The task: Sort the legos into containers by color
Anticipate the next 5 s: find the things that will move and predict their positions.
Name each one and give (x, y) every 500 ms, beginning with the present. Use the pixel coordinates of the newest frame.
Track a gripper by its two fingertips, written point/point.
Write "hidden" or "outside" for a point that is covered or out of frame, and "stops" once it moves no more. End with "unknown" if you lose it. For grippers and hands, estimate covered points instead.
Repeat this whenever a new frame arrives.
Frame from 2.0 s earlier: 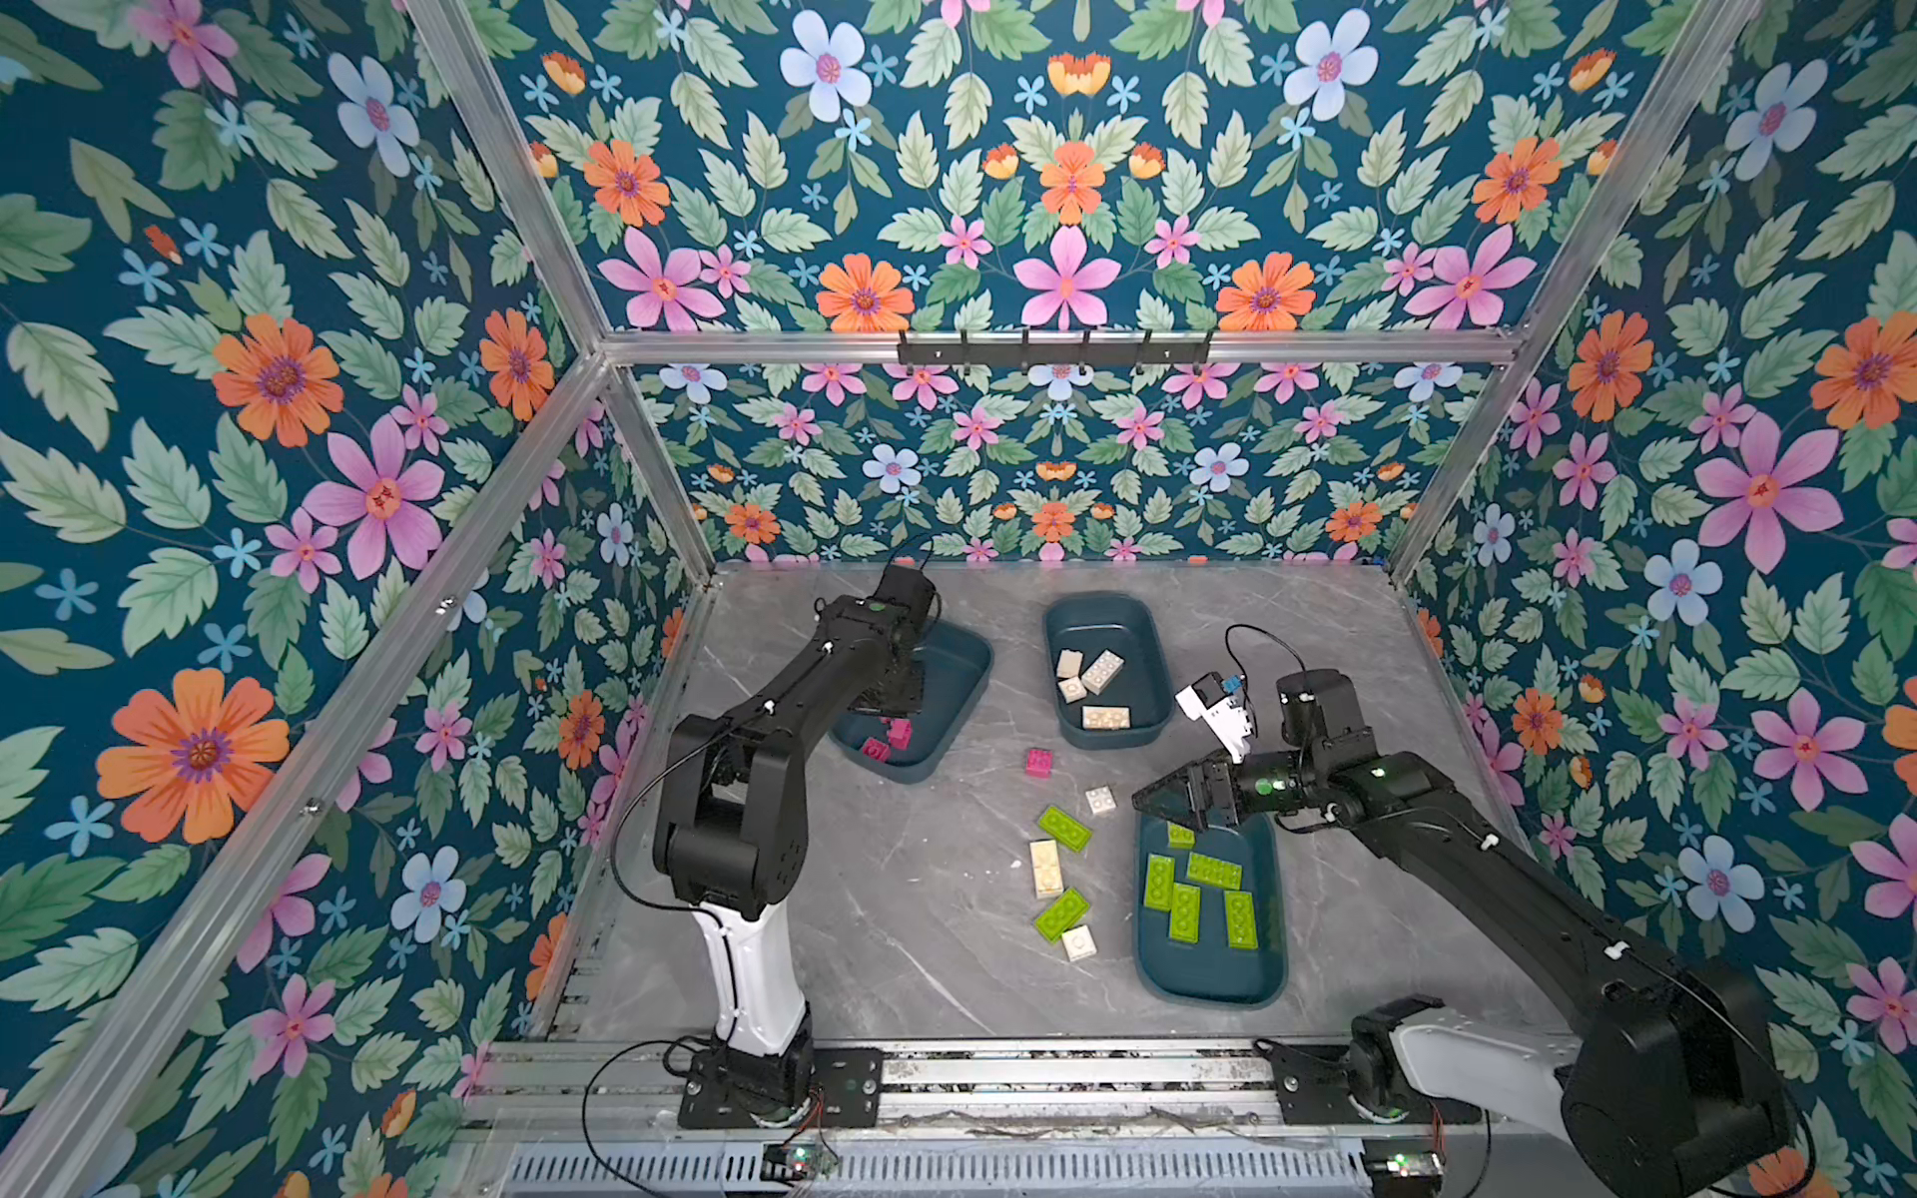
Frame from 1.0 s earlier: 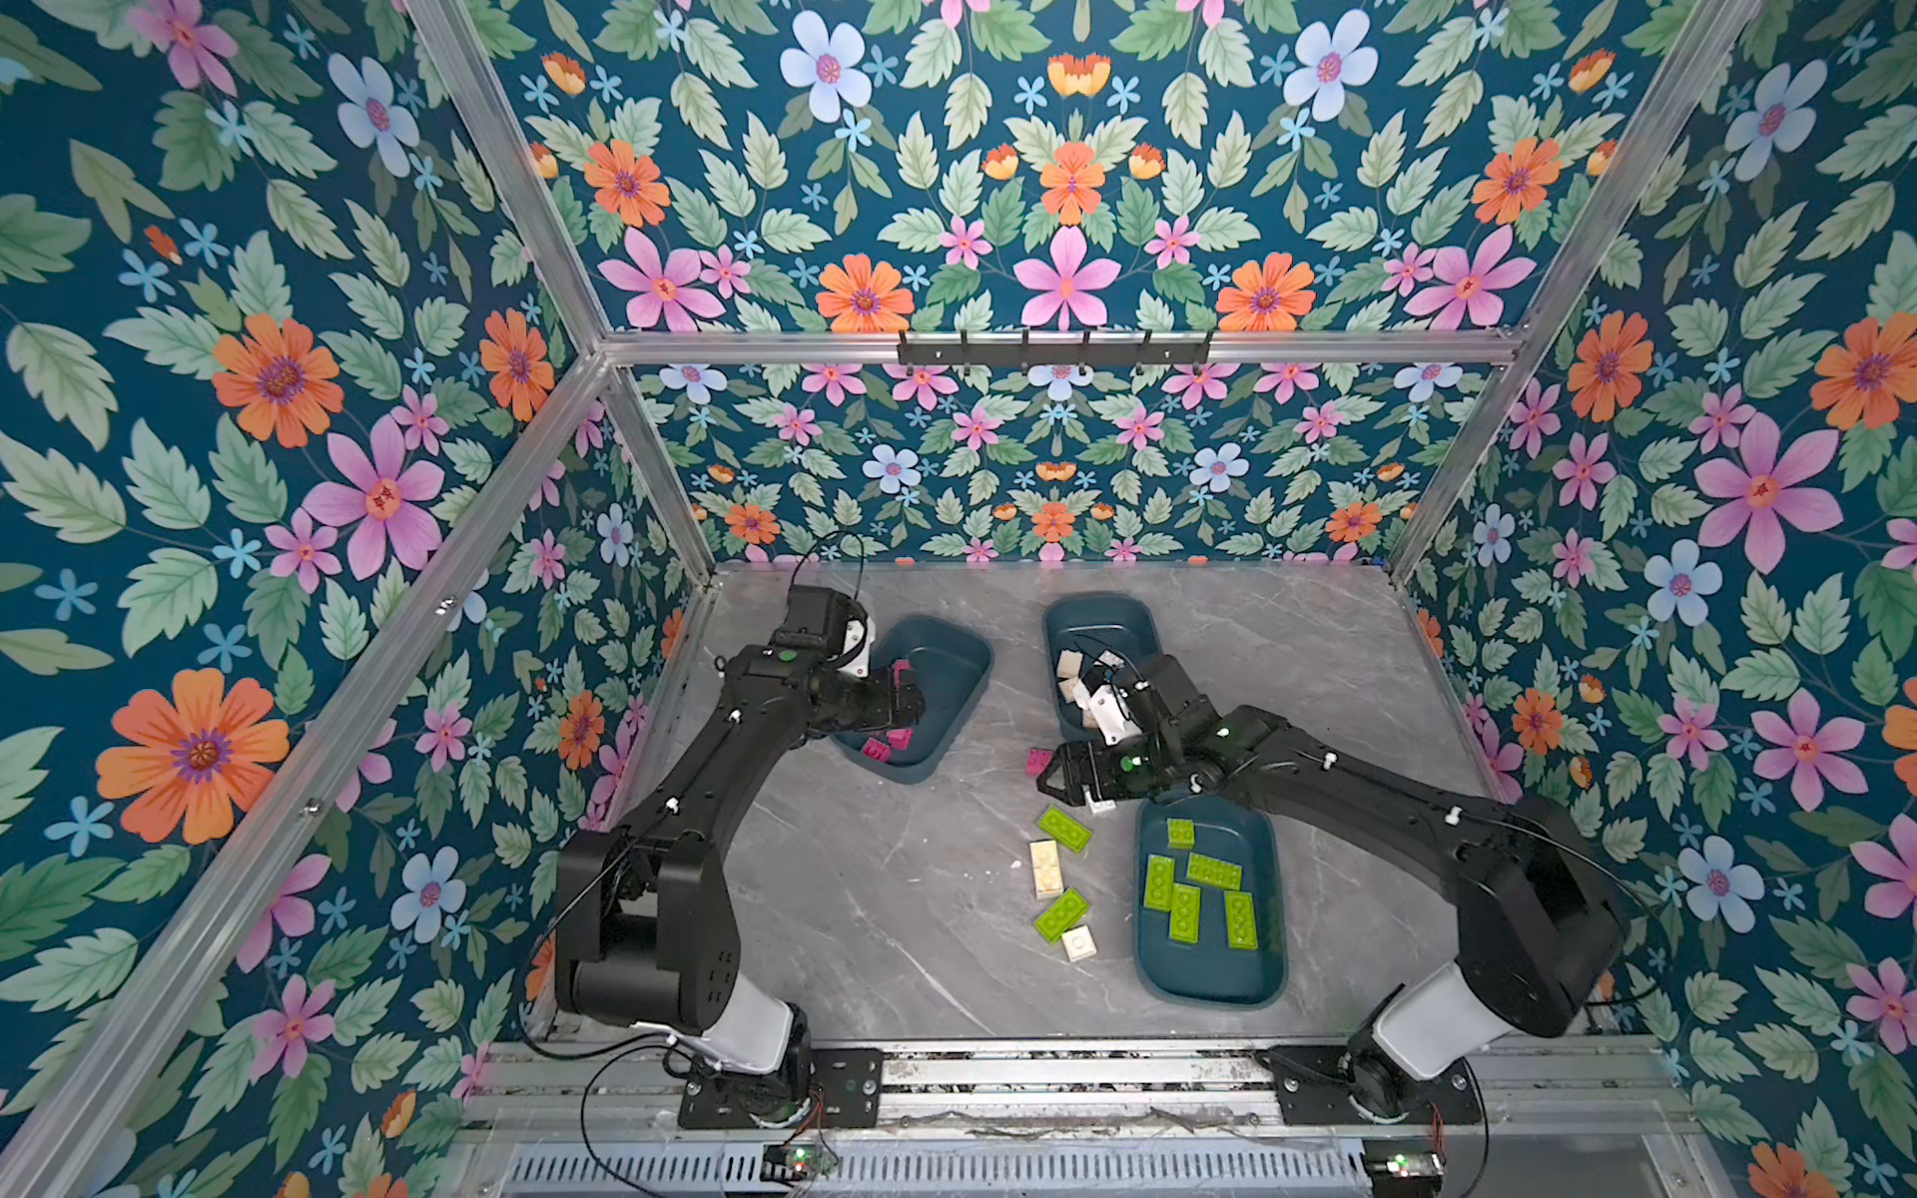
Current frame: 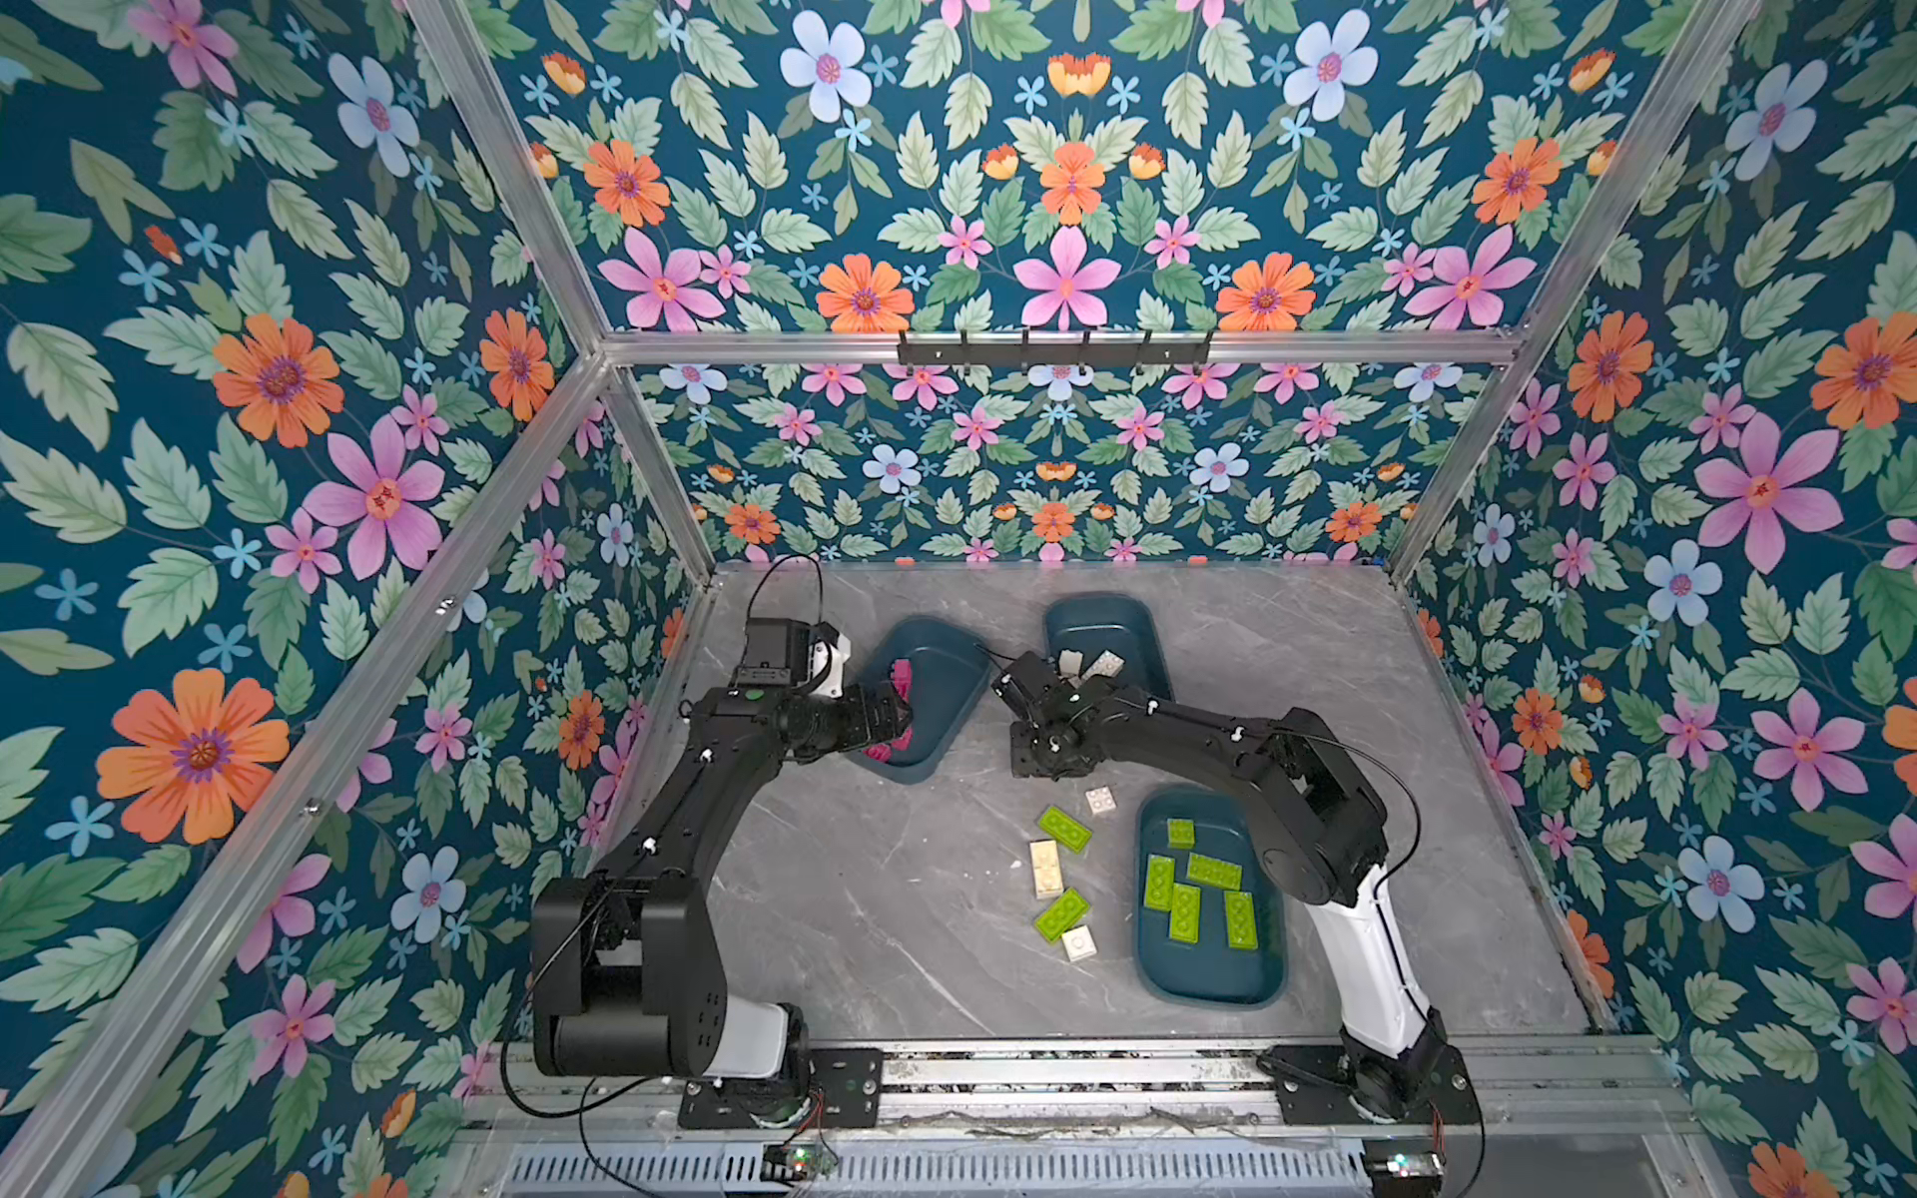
long white lego brick: (1045, 869) (1045, 869) (1045, 869) (1045, 869) (1045, 869) (1045, 869) (1045, 869) (1045, 869) (1045, 869) hidden (1117, 695)
robot's right gripper: (1023, 759)/(1058, 758) (1026, 756)/(1044, 755) (1005, 714)/(1025, 712) (920, 669)/(938, 667) (902, 666)/(938, 661) (959, 744)/(1005, 737) (1008, 833)/(1062, 833) (1024, 867)/(1069, 867) (1032, 869)/(1058, 870) (1053, 780)/(1075, 783) (1118, 680)/(1137, 687)

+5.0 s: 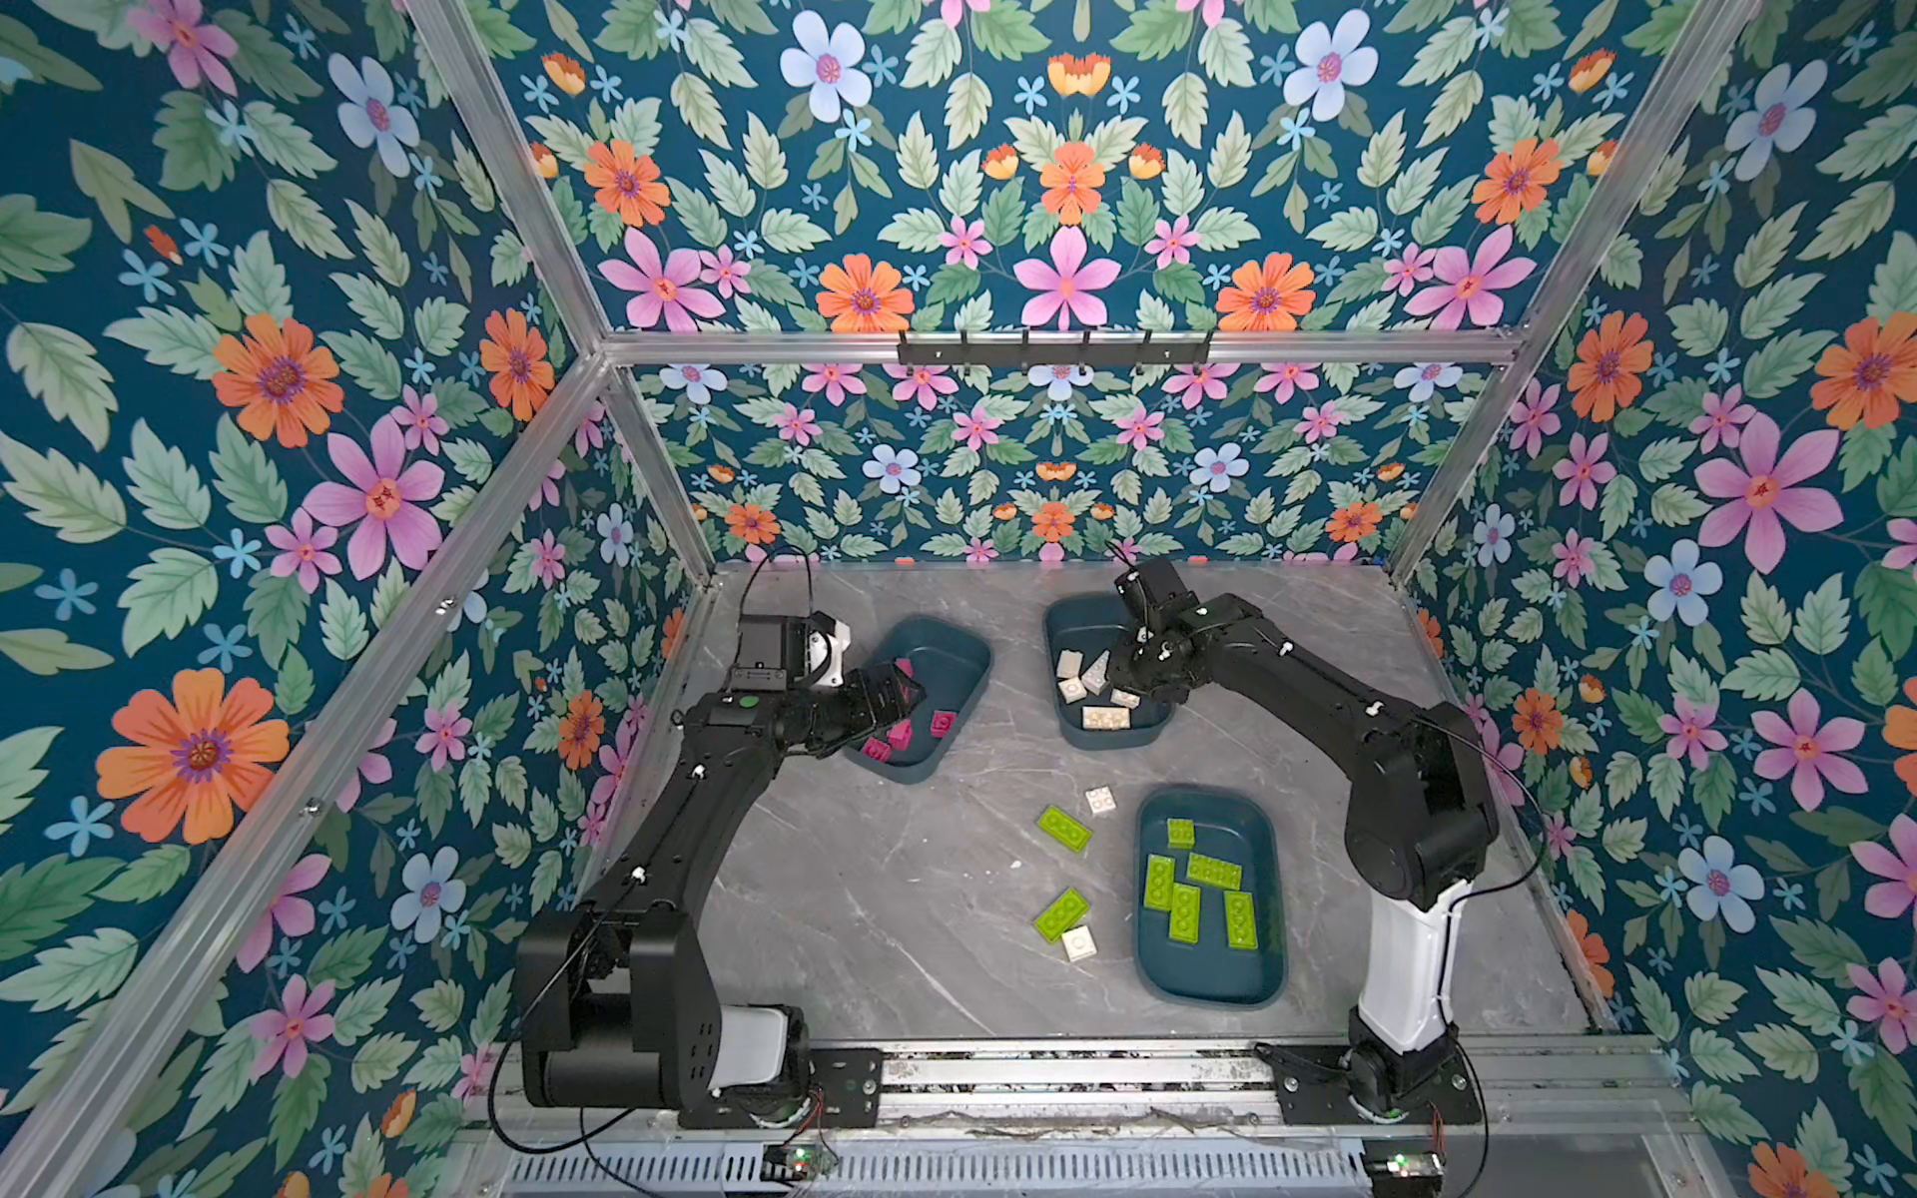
green lego brick: (1063, 827) (1063, 827) (1063, 827) (1063, 827) hidden hidden hidden hidden hidden hidden (1216, 848)
robot's left gripper: (868, 720)/(923, 693) (869, 713)/(925, 686) (866, 720)/(923, 695) (865, 729)/(922, 704) (865, 729)/(922, 704) (866, 730)/(923, 704) (901, 730)/(954, 703) stops
robot's right gripper: (1118, 678)/(1138, 684) (1103, 663)/(1137, 676) (1073, 726)/(1115, 728) (1046, 824)/(1079, 804) (1053, 841)/(1075, 819) (1063, 827)/(1076, 813) (1154, 829)/(1172, 821) (1217, 832)/(1238, 829) (1222, 849)/(1237, 834) (1209, 844)/(1231, 811) (1111, 804)/(1142, 778)

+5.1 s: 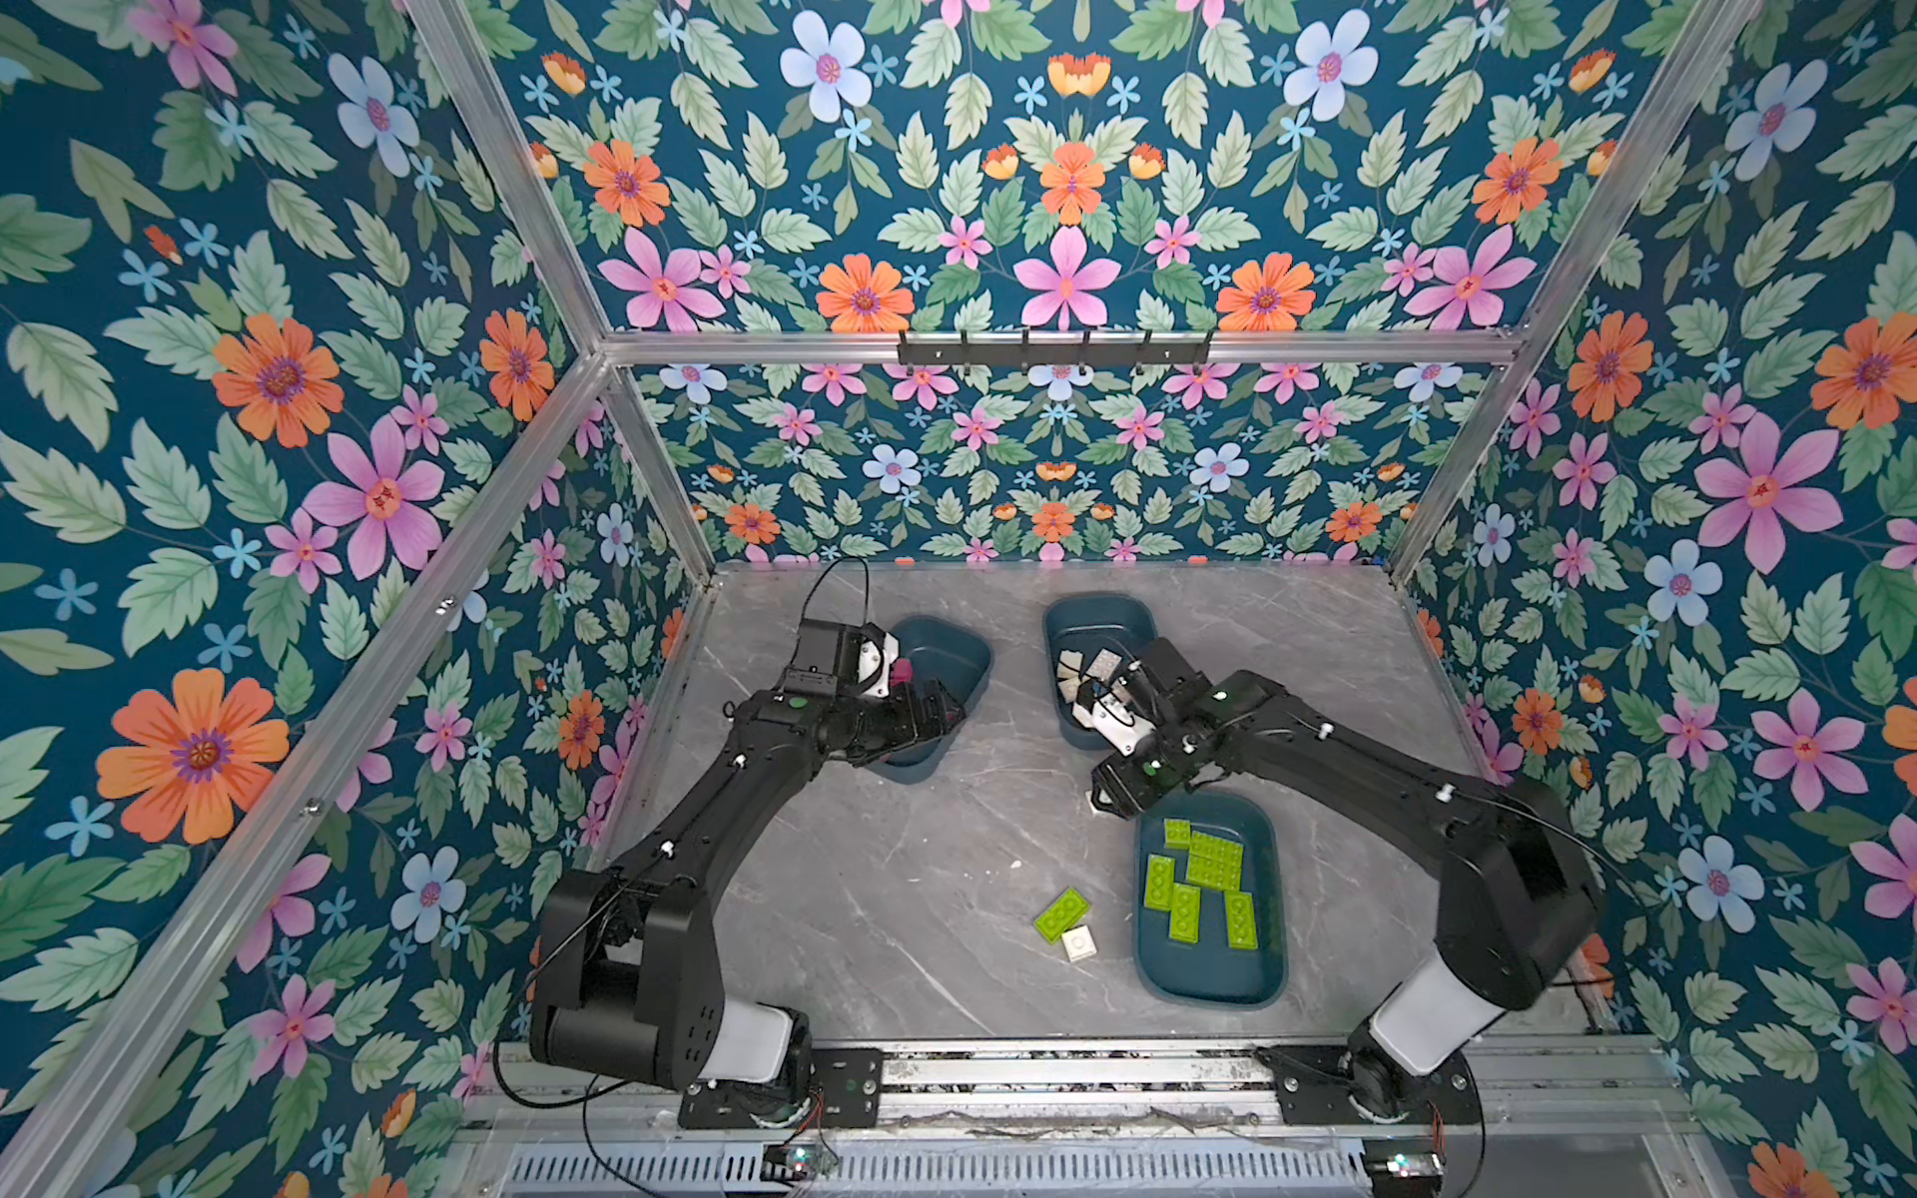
small white lego brick: (1099, 800) hidden hidden hidden hidden hidden (1141, 713) hidden (1138, 713) stops
robot's right gripper: (1096, 803)/(1129, 779) (1083, 803)/(1117, 788) (1087, 809)/(1107, 800) (1084, 779)/(1100, 772) (1140, 790)/(1157, 783) (1133, 690)/(1150, 686) (1129, 701)/(1156, 694) (1104, 742)/(1138, 728) (1096, 883)/(1110, 843) (1091, 922)/(1088, 874) (1085, 925)/(1079, 877)

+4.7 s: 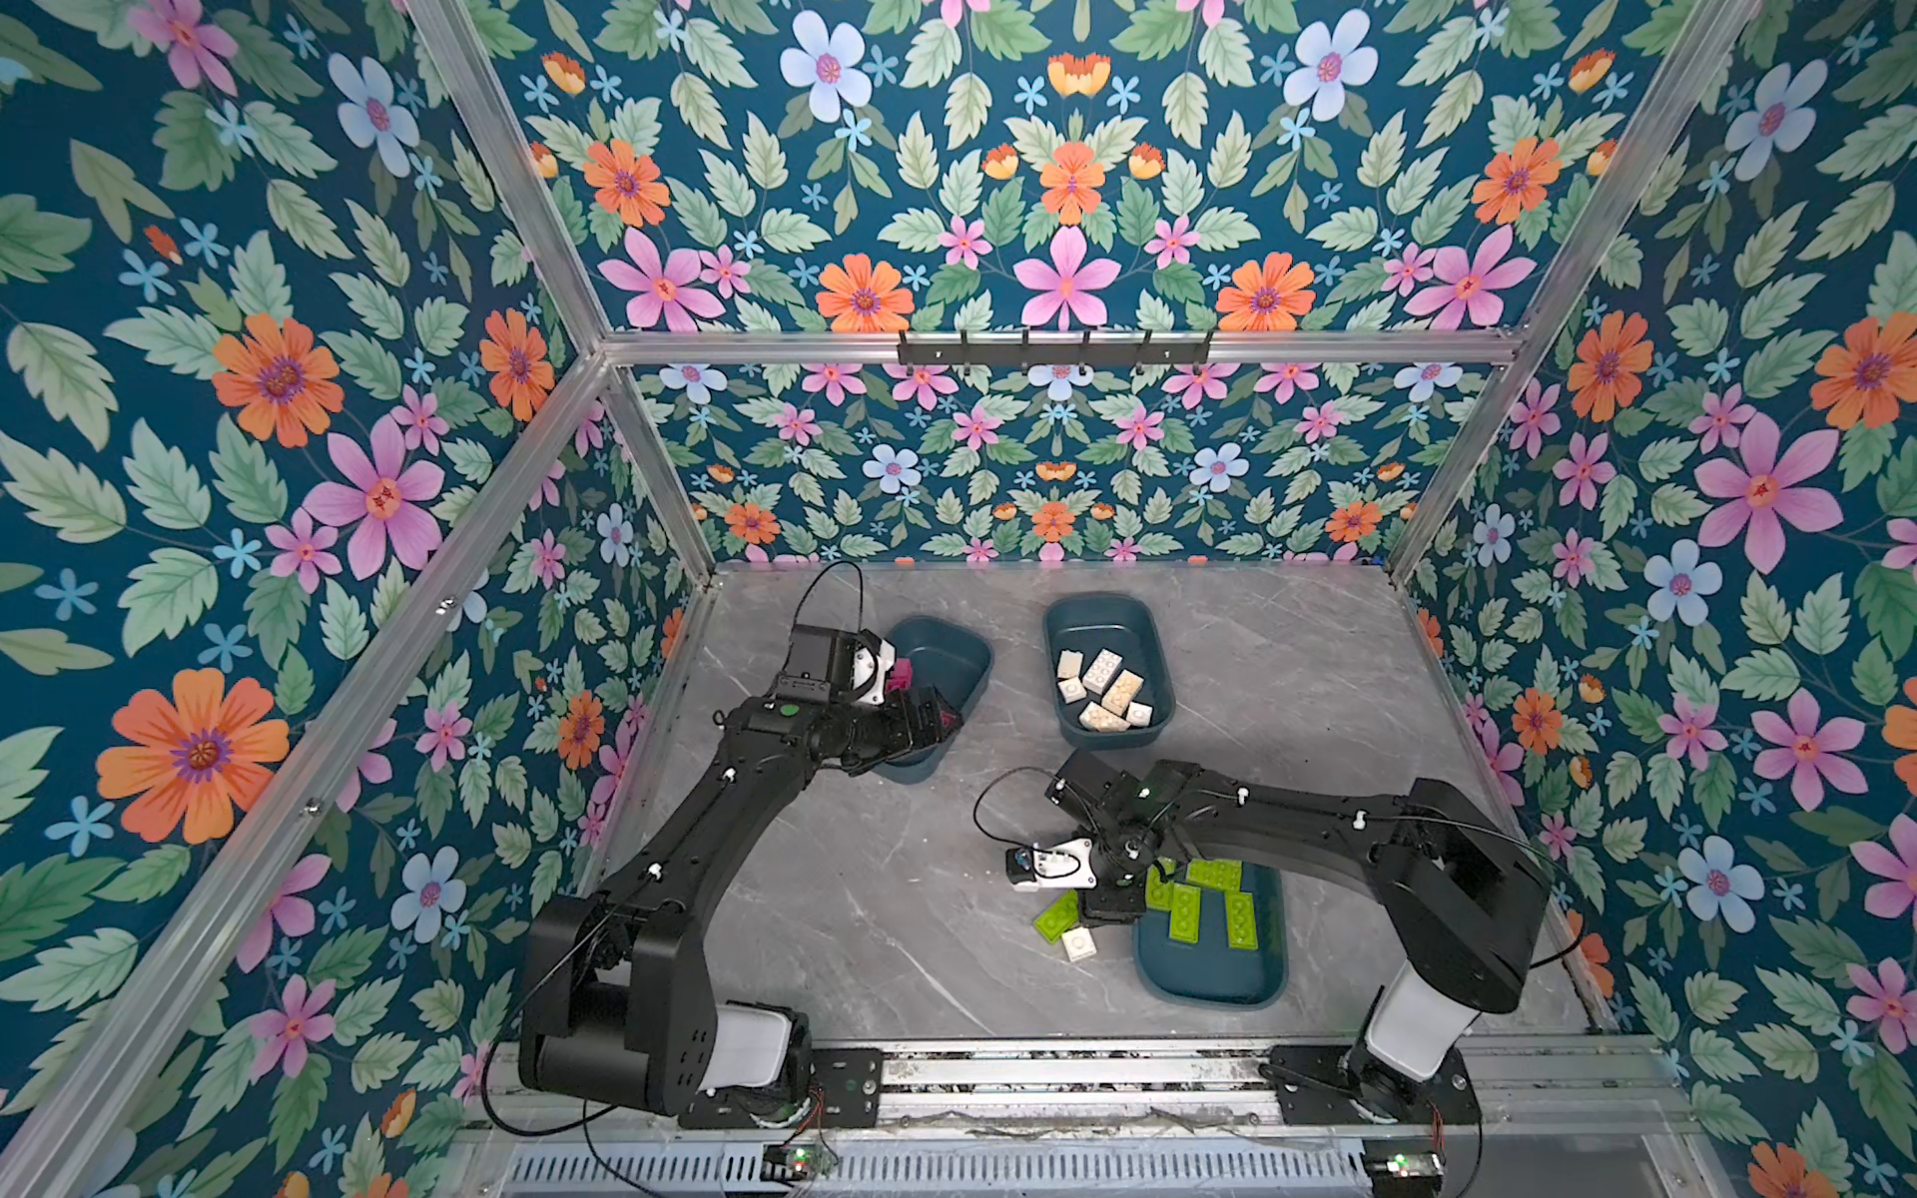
green lego brick: (1060, 913) (1057, 913) (1052, 908) (1051, 884) (1093, 856) (1169, 894) (1197, 949) stops
robot's right gripper: (1089, 925)/(1084, 877) (1079, 921)/(1074, 873) (1058, 929)/(1051, 884) (1048, 918)/(1046, 898) (1088, 843)/(1091, 823) (1189, 930)/(1190, 909) (1182, 966)/(1184, 916) (1074, 948)/(1090, 900) (1077, 957)/(1098, 918) stops

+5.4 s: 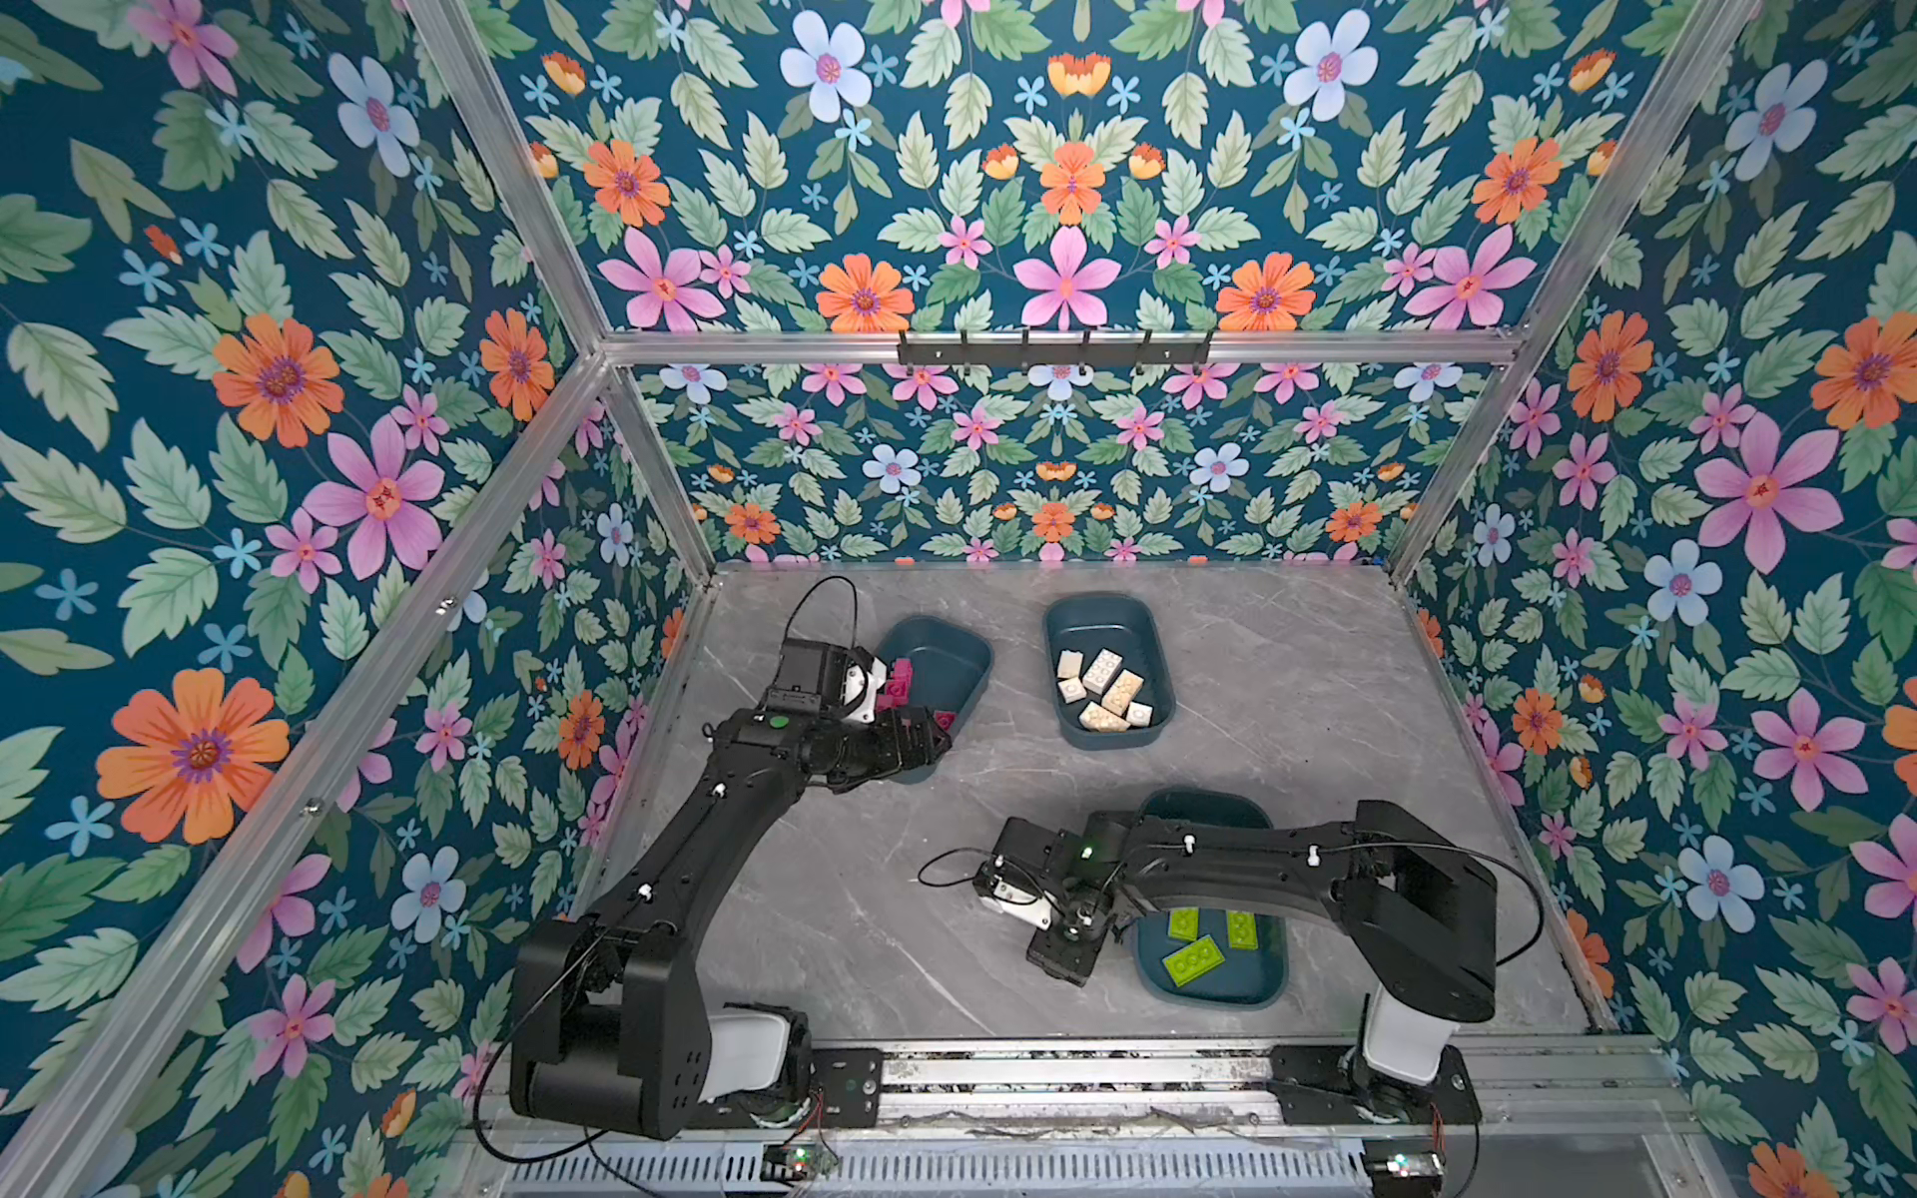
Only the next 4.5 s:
robot's left gripper: (889, 762)/(948, 742) (889, 763)/(948, 743) (889, 764)/(948, 744) (901, 747)/(957, 725) (922, 721)/(974, 698) (918, 714)/(973, 693) (797, 684)/(864, 665) (713, 737)/(784, 713) (710, 762)/(780, 737) (730, 736)/(801, 716)
robot's right gripper: (1053, 974)/(1072, 930) (1036, 972)/(1056, 933) (1052, 958)/(1061, 939) (1087, 796)/(1101, 783) (1122, 709)/(1136, 700) (1122, 710)/(1151, 690) (1180, 699)/(1228, 681) (1281, 730)/(1348, 734) stops

